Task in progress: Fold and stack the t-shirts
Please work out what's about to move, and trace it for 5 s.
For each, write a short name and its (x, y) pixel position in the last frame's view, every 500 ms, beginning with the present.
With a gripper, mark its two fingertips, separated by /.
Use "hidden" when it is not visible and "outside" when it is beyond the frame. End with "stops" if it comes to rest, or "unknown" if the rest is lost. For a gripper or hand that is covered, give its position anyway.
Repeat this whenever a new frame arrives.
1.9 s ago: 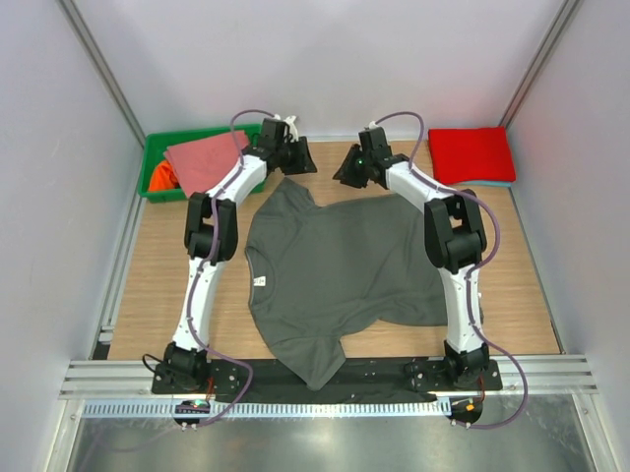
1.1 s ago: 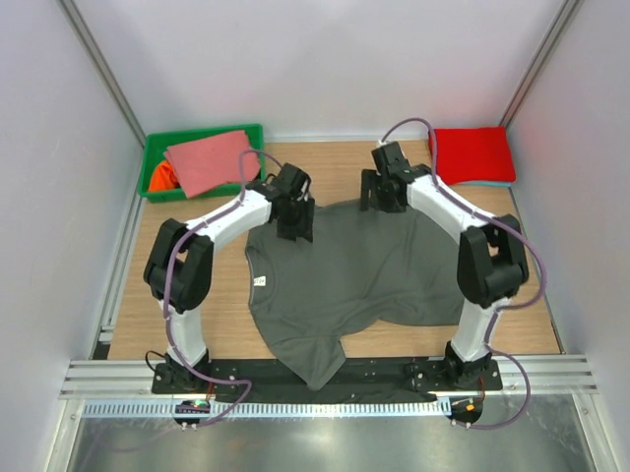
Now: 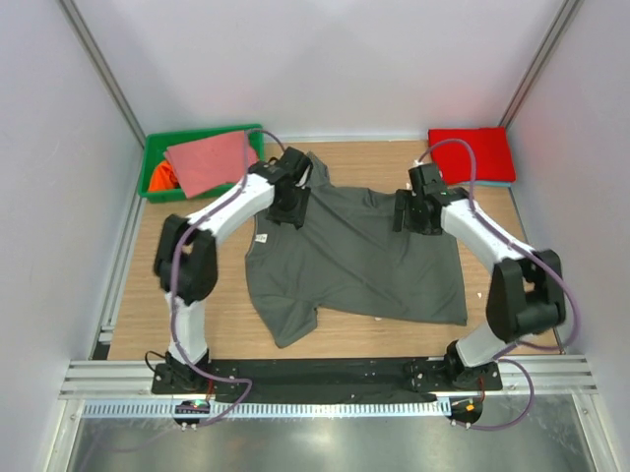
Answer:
dark grey t-shirt: (348, 251) (348, 251) (348, 251) (348, 251) (350, 249) (352, 247) (352, 246) (352, 246) (353, 240) (353, 236) (353, 232)
robot's left gripper: (282, 224)/(298, 227) (261, 318)/(278, 314) (273, 334)/(288, 328) (286, 336)/(287, 335) (291, 322)/(291, 322) (287, 311)/(287, 311) (284, 306)/(284, 306) (283, 300)/(283, 300) (279, 287)/(279, 287) (280, 259)/(280, 259) (279, 234)/(279, 234)
robot's right gripper: (397, 230)/(422, 232) (394, 250)/(418, 256) (391, 252)/(414, 257) (398, 254)/(420, 260) (439, 290)/(452, 302) (447, 312)/(452, 320) (446, 320)/(449, 326) (449, 319)/(449, 319) (454, 297)/(454, 297) (448, 264)/(448, 264) (441, 251)/(441, 251)

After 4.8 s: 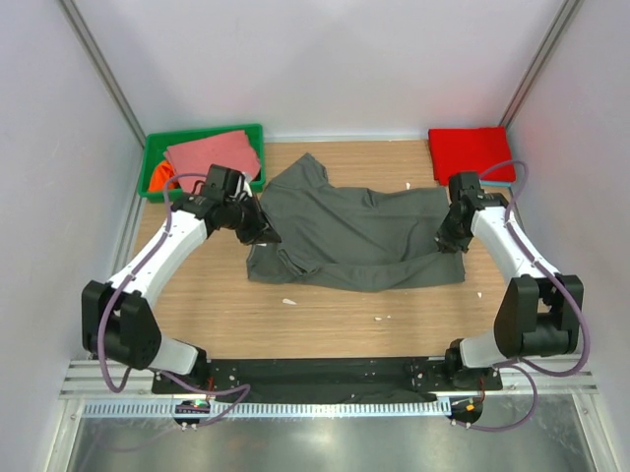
robot's left gripper: (280, 239)/(280, 239) (274, 224)/(274, 224) (278, 223)/(278, 223) (278, 214)/(284, 211) (251, 262)/(268, 255) (253, 277)/(269, 266) (251, 281)/(265, 271) (254, 276)/(261, 271) (253, 272)/(253, 272) (248, 278)/(249, 277) (246, 262)/(257, 257)
robot's right gripper: (443, 250)/(443, 250) (441, 247)/(441, 247) (443, 248)/(443, 248) (447, 247)/(450, 249) (453, 253)/(471, 264) (447, 271)/(463, 283) (451, 271)/(467, 285) (453, 274)/(463, 283) (462, 284)/(462, 284) (464, 295)/(466, 296) (459, 263)/(471, 273)

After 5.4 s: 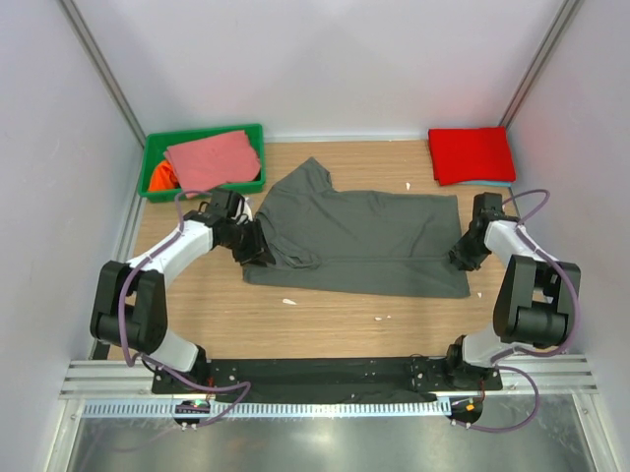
robot's left gripper: (268, 264)/(274, 261) (264, 263)/(273, 260) (271, 255)/(276, 252) (267, 248)/(271, 246) (269, 252)/(271, 251) (268, 259)/(270, 257) (268, 258)/(269, 256) (268, 257)/(270, 256) (271, 239)/(278, 235) (276, 242)/(285, 241) (273, 243)/(283, 242)
robot's right gripper: (454, 263)/(460, 268) (455, 255)/(467, 262) (324, 245)/(340, 246) (288, 252)/(300, 252) (291, 264)/(303, 259) (297, 260)/(305, 254) (310, 251)/(314, 248) (326, 244)/(332, 242) (311, 234)/(326, 229) (304, 238)/(322, 243) (306, 250)/(324, 257)

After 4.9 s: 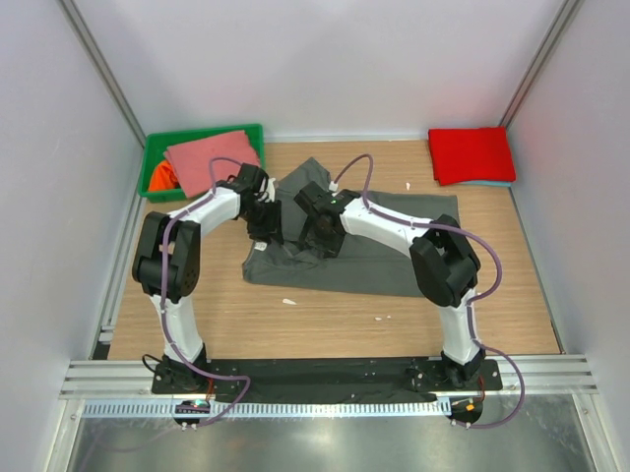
robot's left gripper: (273, 242)/(283, 242) (277, 243)/(283, 242) (280, 242)/(284, 241) (284, 233)/(287, 232) (289, 232)/(291, 231) (289, 231)/(296, 228) (300, 226)/(311, 225) (302, 229)/(312, 230) (307, 232)/(307, 232) (303, 230)/(303, 230) (297, 219)/(297, 219)
robot's right gripper: (306, 249)/(324, 256) (306, 255)/(324, 262) (307, 251)/(325, 258) (311, 254)/(324, 258) (329, 253)/(335, 255) (337, 260)/(341, 261) (323, 252)/(338, 254) (322, 254)/(336, 256) (325, 258)/(334, 259) (327, 258)/(336, 260) (328, 253)/(328, 253)

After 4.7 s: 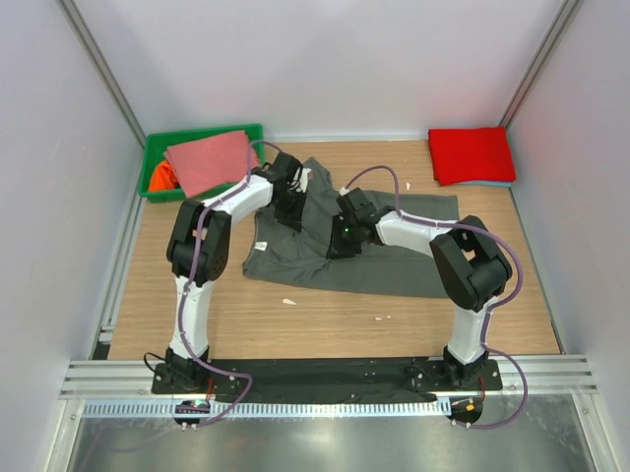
dark grey t-shirt: (354, 236) (354, 236) (354, 236) (354, 236) (352, 237) (349, 242) (344, 252) (339, 258) stops
robot's left gripper: (300, 229)/(300, 229) (296, 219)/(296, 219) (288, 217)/(293, 218) (278, 228)/(293, 227) (276, 262)/(290, 258) (271, 269)/(283, 264) (261, 293)/(273, 287) (258, 295)/(271, 290) (254, 279)/(272, 272) (264, 207)/(278, 207) (276, 177)/(286, 181)
robot's right gripper: (328, 256)/(332, 257) (326, 250)/(327, 250) (330, 250)/(335, 250) (372, 241)/(400, 237) (394, 273)/(412, 273) (423, 285)/(429, 289) (432, 293)/(442, 300) (443, 295)/(448, 298) (438, 267)/(453, 278) (417, 210)/(438, 221) (411, 190)/(429, 198)

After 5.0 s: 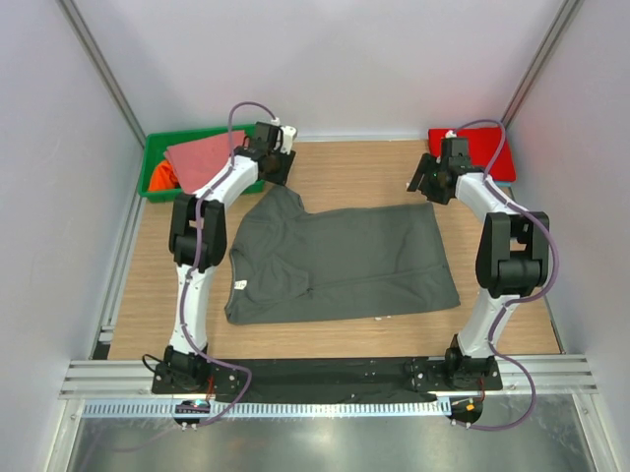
dark grey t-shirt: (338, 261) (338, 261) (338, 261) (338, 261) (338, 261) (338, 261) (338, 259) (338, 260) (340, 264) (342, 271) (343, 276)
robot's left gripper: (276, 177)/(286, 181) (278, 179)/(287, 183) (277, 180)/(286, 185) (281, 184)/(284, 186) (281, 186)/(281, 186) (287, 187)/(287, 187) (287, 172)/(287, 172) (276, 183)/(276, 183) (263, 203)/(263, 203) (262, 228)/(262, 228) (255, 248)/(255, 248)
robot's right gripper: (410, 190)/(428, 198) (421, 190)/(438, 199) (420, 192)/(437, 201) (419, 193)/(436, 202) (421, 195)/(437, 202) (422, 199)/(433, 204) (427, 202)/(427, 202) (432, 200)/(432, 200) (433, 209)/(433, 209) (442, 214)/(442, 214) (442, 230)/(442, 230)

